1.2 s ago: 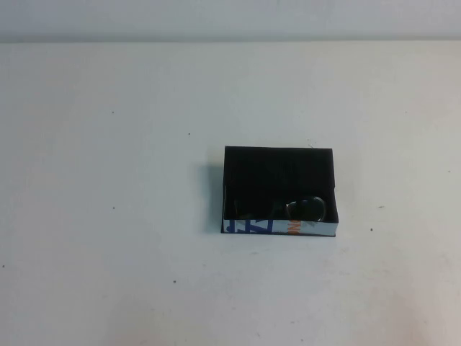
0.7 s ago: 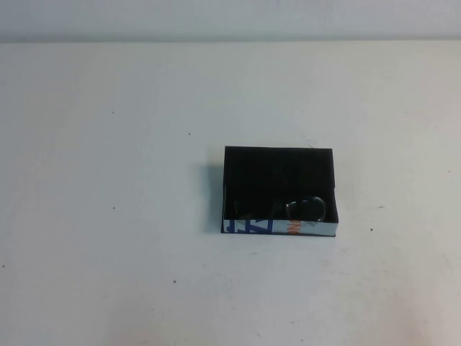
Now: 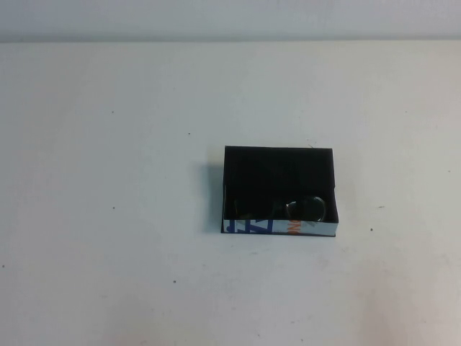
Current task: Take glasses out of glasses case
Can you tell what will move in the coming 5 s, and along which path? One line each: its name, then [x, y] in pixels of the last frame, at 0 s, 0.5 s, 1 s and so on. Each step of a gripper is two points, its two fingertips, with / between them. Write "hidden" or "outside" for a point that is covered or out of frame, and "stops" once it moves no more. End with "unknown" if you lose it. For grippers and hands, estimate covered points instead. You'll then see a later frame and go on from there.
black-framed glasses: [280, 210] [280, 210] [280, 210] [282, 217] [282, 219] [284, 210] [285, 200] [340, 150] [428, 231] [415, 246] [411, 245]
black robot gripper: outside outside [417, 174]/[452, 192] [320, 201]/[344, 206] [294, 218]/[313, 218] [290, 218]/[306, 219] [288, 214]/[301, 217] [329, 146]/[340, 153] [420, 222]/[428, 230] [407, 239]/[416, 246] outside

